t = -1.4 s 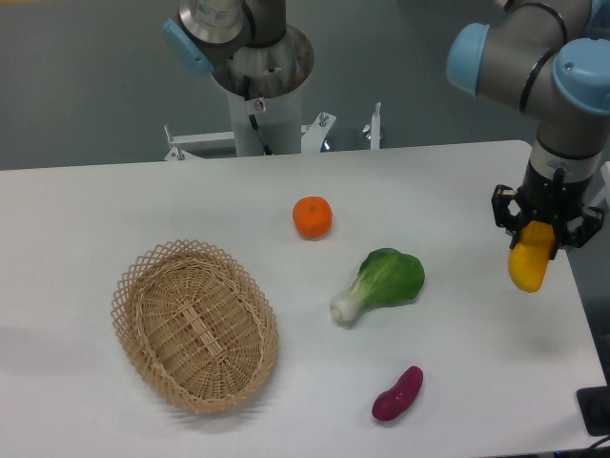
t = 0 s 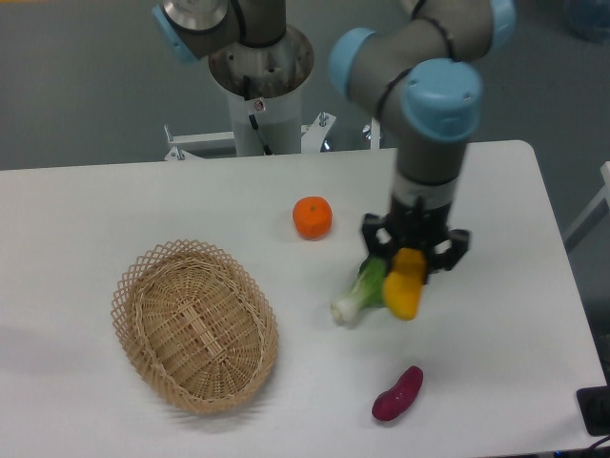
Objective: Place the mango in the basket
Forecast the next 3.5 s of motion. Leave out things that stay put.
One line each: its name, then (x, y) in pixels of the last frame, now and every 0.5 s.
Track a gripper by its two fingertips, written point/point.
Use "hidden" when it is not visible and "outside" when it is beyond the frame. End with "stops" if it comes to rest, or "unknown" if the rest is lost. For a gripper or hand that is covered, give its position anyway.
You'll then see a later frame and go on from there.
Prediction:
yellow mango: (405, 282) (295, 327) (213, 350) (197, 341) (203, 340) stops
gripper: (423, 276)/(394, 270) (312, 318)/(284, 315) (228, 344)/(201, 341) (214, 332)/(187, 328) (221, 333)/(184, 327) (242, 331)/(189, 324) (331, 302)/(272, 303) (406, 270)/(347, 263)

